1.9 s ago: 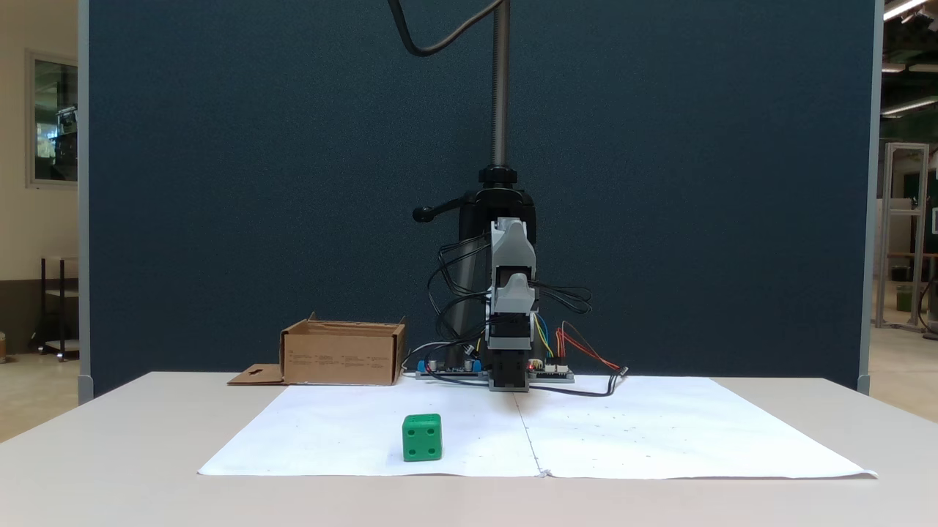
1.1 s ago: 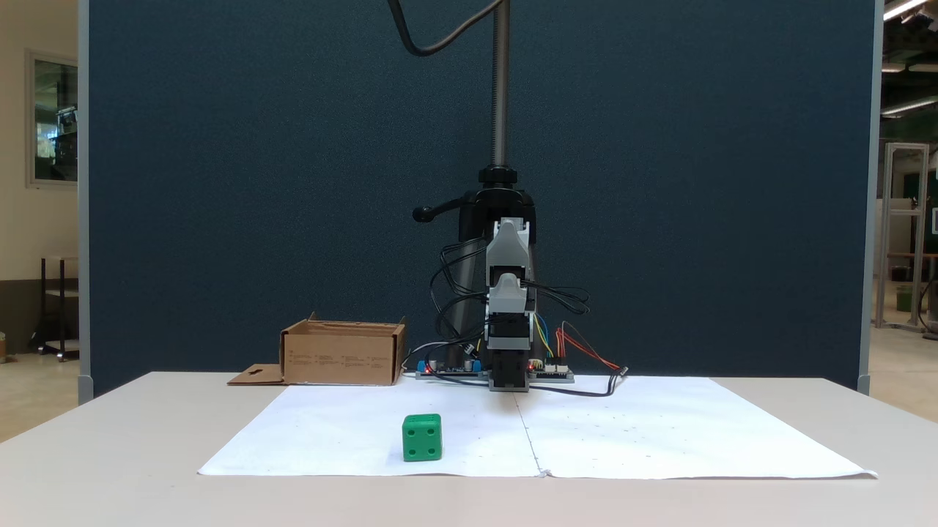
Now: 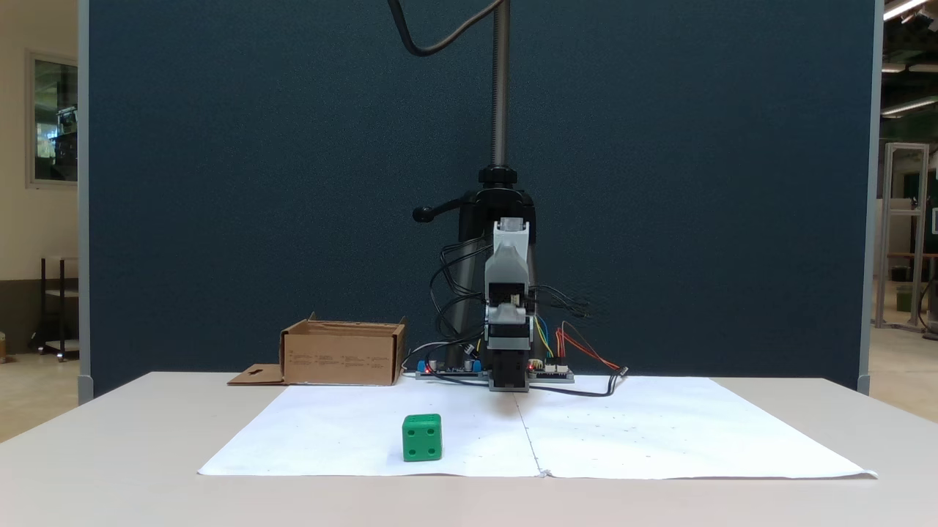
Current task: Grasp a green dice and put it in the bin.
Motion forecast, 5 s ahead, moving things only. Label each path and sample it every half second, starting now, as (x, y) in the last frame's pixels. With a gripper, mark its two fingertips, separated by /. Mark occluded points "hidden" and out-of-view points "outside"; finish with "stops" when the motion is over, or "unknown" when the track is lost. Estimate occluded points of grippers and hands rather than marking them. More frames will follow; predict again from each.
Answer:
gripper: (512, 211)/(513, 250) (526, 203)/(528, 253) (527, 155)/(527, 206) (515, 204)/(516, 245) (516, 249)/(516, 276) (483, 251)/(485, 280) (434, 272)/(442, 296) (419, 277)/(423, 300) (420, 293)/(421, 313) (426, 291)/(423, 317) (426, 295)/(423, 320)

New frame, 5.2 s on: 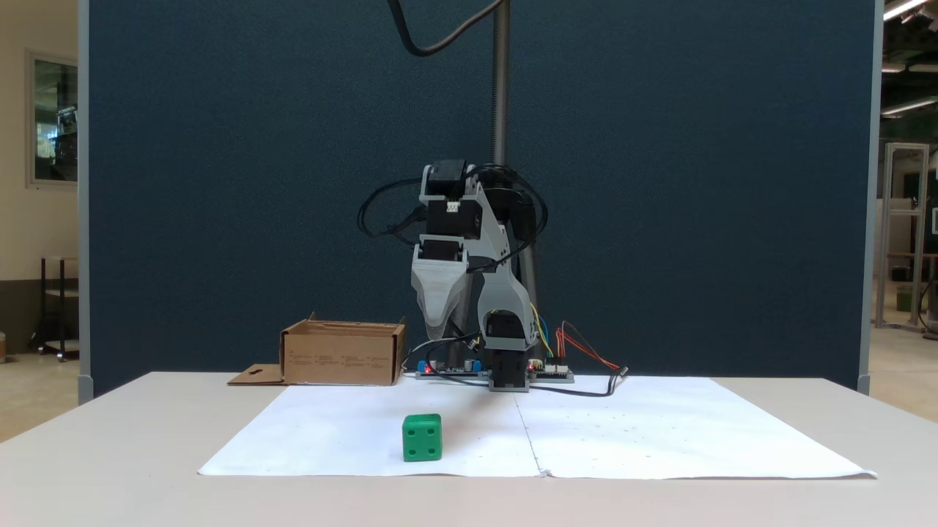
gripper: (425, 301)/(423, 325) (419, 303)/(425, 327) (412, 323)/(420, 343) (411, 356)/(420, 370) (422, 383)/(429, 392) (413, 402)/(421, 409) (411, 417)/(420, 422) (406, 432)/(416, 435) (407, 447)/(413, 447) (399, 453)/(405, 453) (399, 460)/(405, 459)

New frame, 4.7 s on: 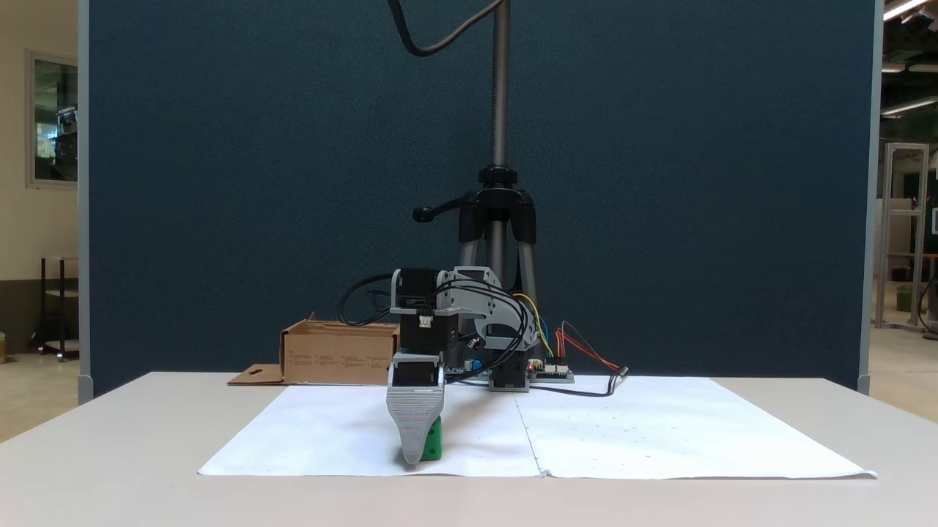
green dice: (422, 438) (422, 438) (422, 438) (424, 426) (431, 369) (422, 328) (390, 311) (358, 294) (339, 284) hidden hidden
gripper: (399, 459)/(405, 458) (399, 464)/(405, 462) (401, 467)/(405, 465) (402, 466)/(405, 465) (411, 446)/(414, 444) (389, 317)/(401, 329) (280, 254)/(301, 269) (277, 254)/(294, 266) (311, 320)/(329, 325) (286, 310)/(322, 321) (238, 223)/(272, 256)

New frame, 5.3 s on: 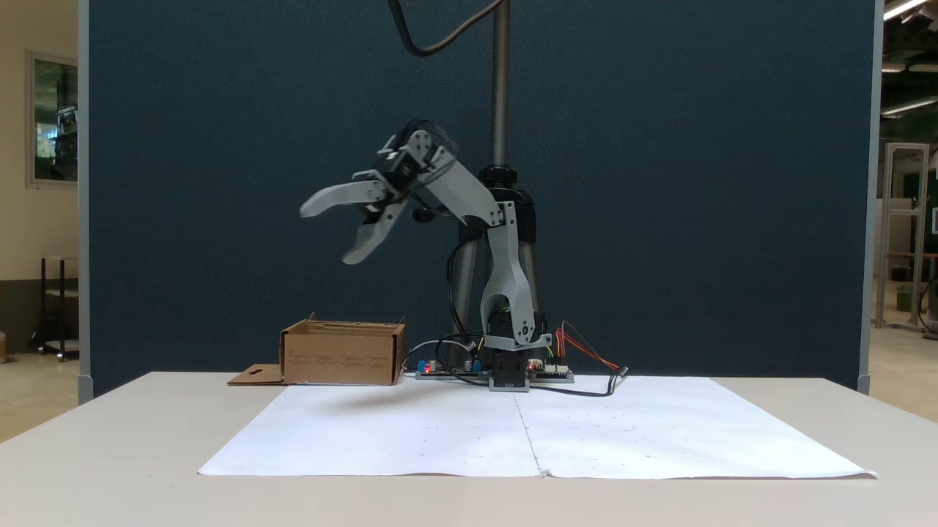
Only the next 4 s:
gripper: (282, 179)/(310, 222) (471, 145)/(477, 198) (524, 139)/(525, 193) (524, 270)/(525, 316) (523, 273)/(525, 321) (521, 224)/(524, 272) (518, 222)/(521, 263) (517, 202)/(521, 236) (516, 202)/(520, 236)

